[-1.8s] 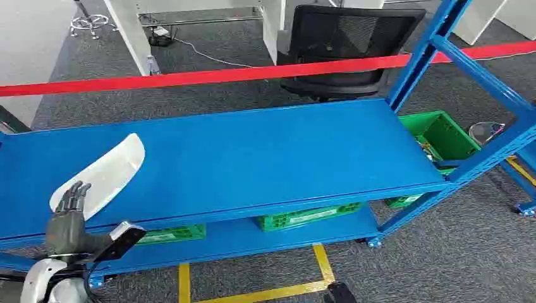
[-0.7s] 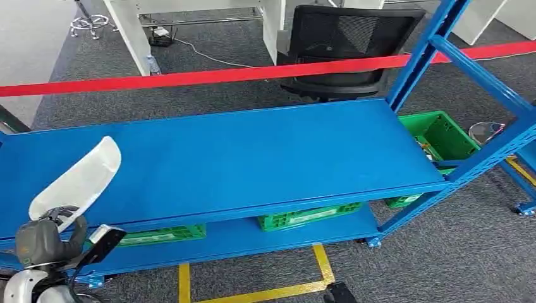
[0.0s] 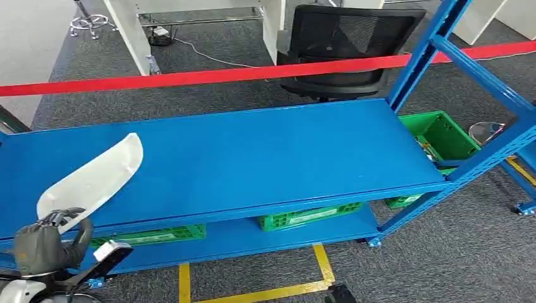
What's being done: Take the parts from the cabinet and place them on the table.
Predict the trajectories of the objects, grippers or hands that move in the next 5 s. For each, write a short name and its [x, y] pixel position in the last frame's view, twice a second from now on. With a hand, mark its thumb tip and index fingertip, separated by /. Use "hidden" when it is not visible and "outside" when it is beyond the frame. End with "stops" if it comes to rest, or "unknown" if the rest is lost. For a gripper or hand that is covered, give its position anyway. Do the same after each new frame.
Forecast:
white curved plastic cover: [91, 184] [135, 173] [157, 174] [158, 177] [160, 177] [161, 177] [165, 176] [172, 170] [180, 164] [187, 160] [200, 161]
left robot hand: [85, 218]/[85, 210] [120, 216]/[122, 206] [139, 221]/[143, 212] [142, 228]/[143, 218] [142, 228]/[143, 218] [142, 228]/[143, 218] [143, 229]/[145, 219] [146, 222]/[149, 211] [153, 214]/[156, 204] [159, 209]/[162, 199] [168, 208]/[172, 197]

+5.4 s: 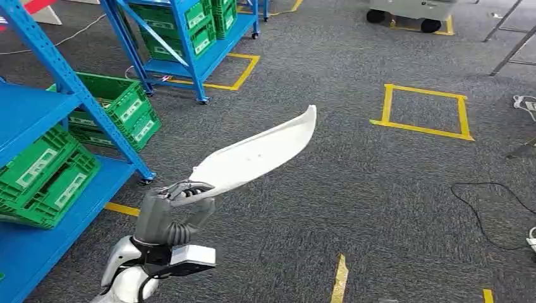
white curved plastic cover: [252, 157] [262, 158] [281, 158] [282, 159] [283, 158] [278, 159] [281, 159] [267, 156] [259, 154] [258, 154] [263, 158]
left robot hand: [209, 198]/[214, 187] [217, 198]/[223, 187] [231, 198]/[239, 187] [233, 198]/[240, 187] [234, 197]/[241, 186] [230, 197]/[236, 186] [233, 195]/[241, 184] [226, 190]/[232, 179] [220, 188]/[226, 178] [220, 188]/[226, 178] [224, 191]/[229, 181]

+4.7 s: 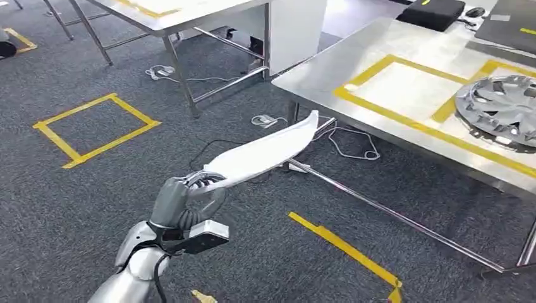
white curved plastic cover: [258, 154] [265, 160] [265, 159] [269, 149] [272, 139] [265, 132] [252, 128] [239, 124] [233, 123] [222, 122] [208, 122]
left robot hand: [220, 188]/[226, 178] [225, 192]/[230, 182] [227, 190]/[232, 180] [231, 180]/[237, 170] [235, 170]/[241, 161] [232, 163]/[238, 153] [224, 158]/[229, 148] [217, 153]/[221, 143] [211, 151]/[215, 141] [202, 150]/[206, 141] [191, 150]/[194, 141]

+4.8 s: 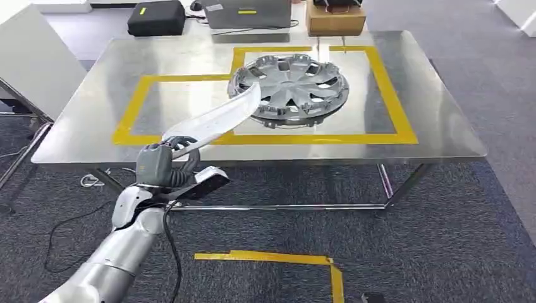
white curved plastic cover: [212, 122] [203, 122] [194, 122] [195, 128] [196, 134] [203, 140] [219, 146] [227, 150] stops
left robot hand: [194, 150]/[198, 141] [187, 150]/[189, 141] [179, 150]/[181, 141] [181, 154]/[183, 145] [182, 158]/[185, 150] [189, 163]/[192, 155] [203, 169]/[207, 161] [218, 177]/[218, 161] [234, 188]/[222, 155] [242, 193]/[224, 150] [239, 190]/[224, 150]

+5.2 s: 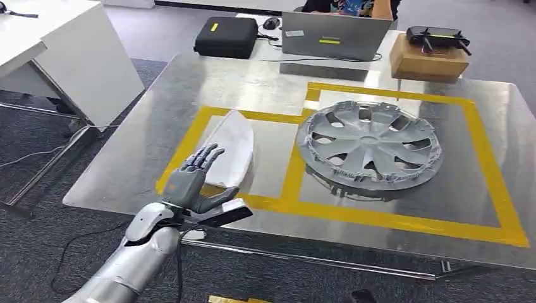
white curved plastic cover: [225, 151] [227, 157] [209, 151] [224, 135] [214, 125] [232, 105] [230, 90] [288, 79] [345, 77] [409, 85] [472, 100]
left robot hand: [237, 189]/[224, 150] [86, 250]/[67, 203] [72, 254]/[48, 206] outside outside outside outside outside outside outside outside

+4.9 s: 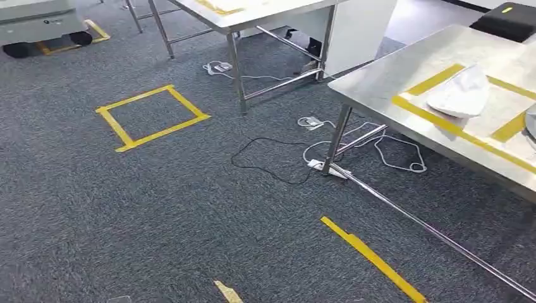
white curved plastic cover: [461, 94] [517, 124] hidden hidden hidden hidden hidden hidden hidden hidden hidden

